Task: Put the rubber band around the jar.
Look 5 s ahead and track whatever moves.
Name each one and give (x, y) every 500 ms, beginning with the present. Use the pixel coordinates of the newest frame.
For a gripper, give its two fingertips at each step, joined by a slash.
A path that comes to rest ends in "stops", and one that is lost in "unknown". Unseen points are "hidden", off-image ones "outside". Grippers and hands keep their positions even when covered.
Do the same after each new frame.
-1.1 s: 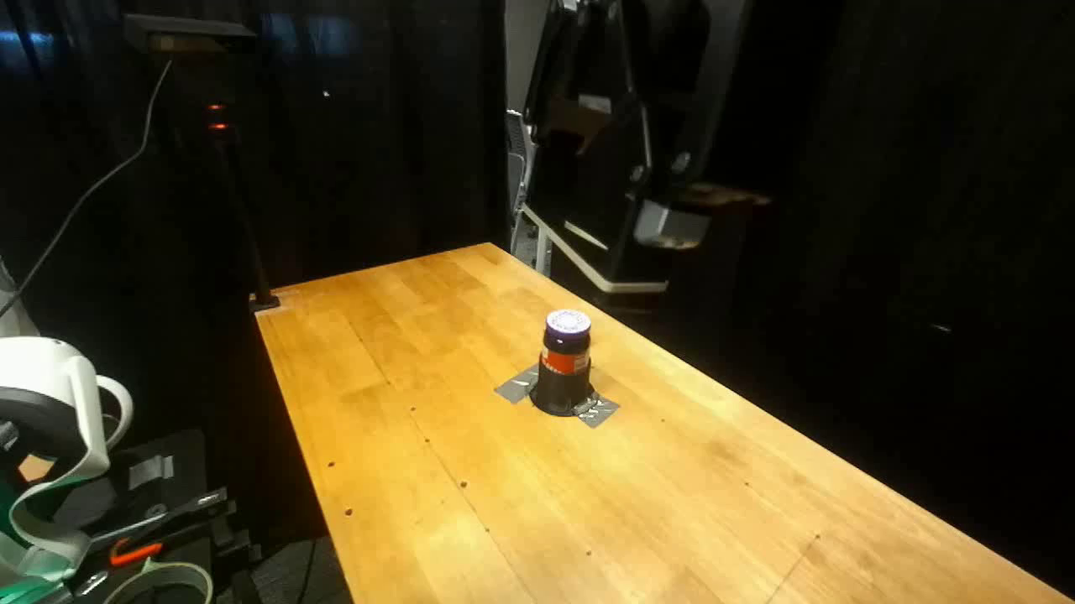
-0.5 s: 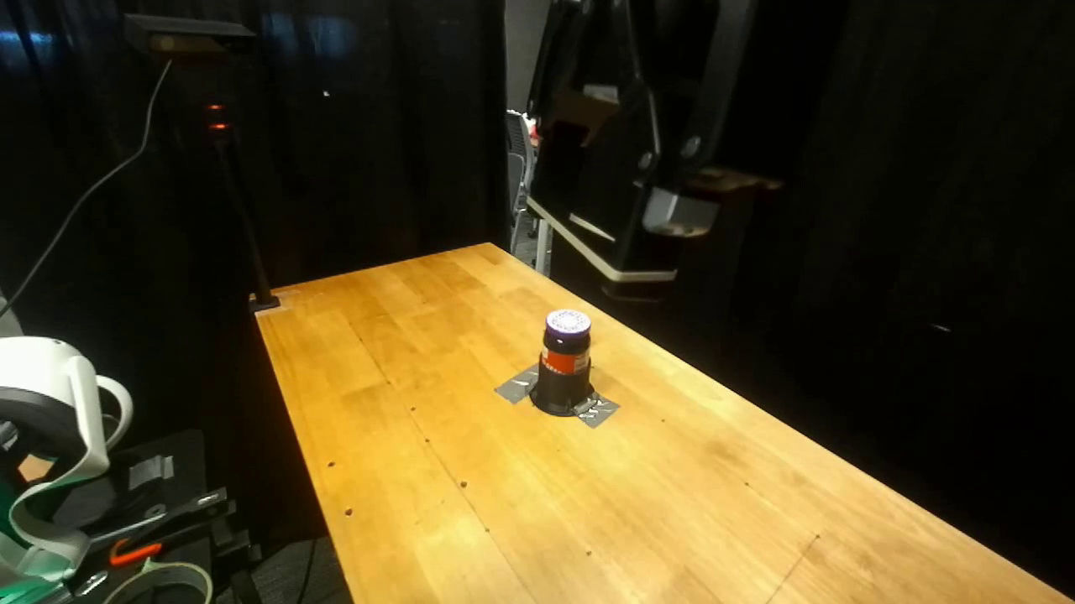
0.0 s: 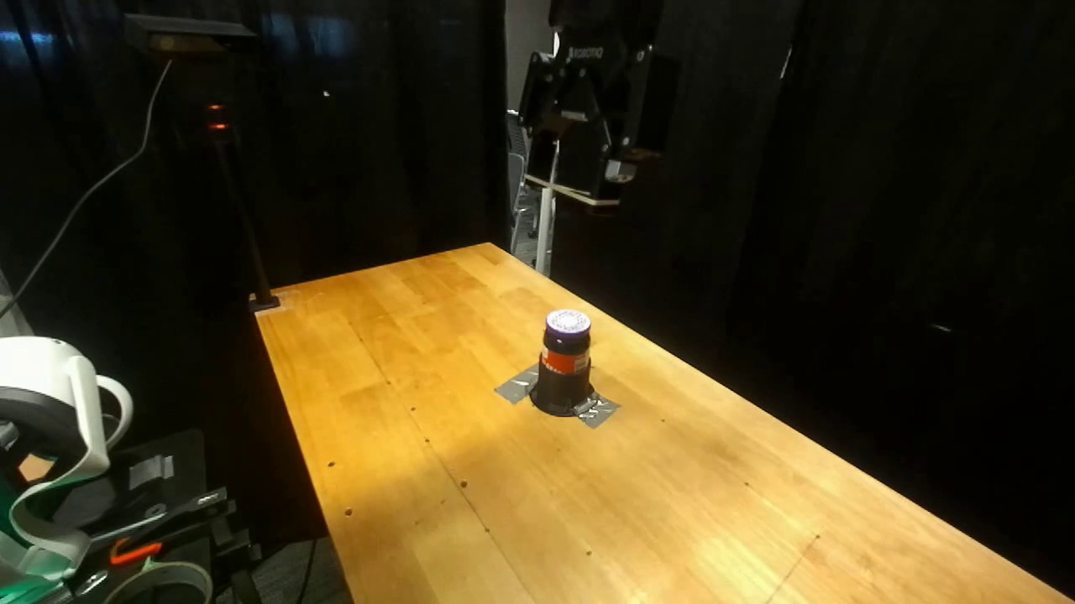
beige rubber band: (573, 191) (598, 224) (601, 262) (592, 302) (584, 320) (576, 328) (563, 342) (550, 359) (555, 361) (561, 363) (566, 364)
gripper: (603, 217)/(542, 192) (615, 236)/(576, 208) (625, 289)/(590, 259) (609, 328)/(577, 296) (601, 346)/(570, 313) (590, 352)/(559, 319) (573, 359)/(543, 324) (554, 385)/(528, 351) (547, 374)/(538, 360) (558, 353)/(556, 349) (560, 328)/(557, 325)

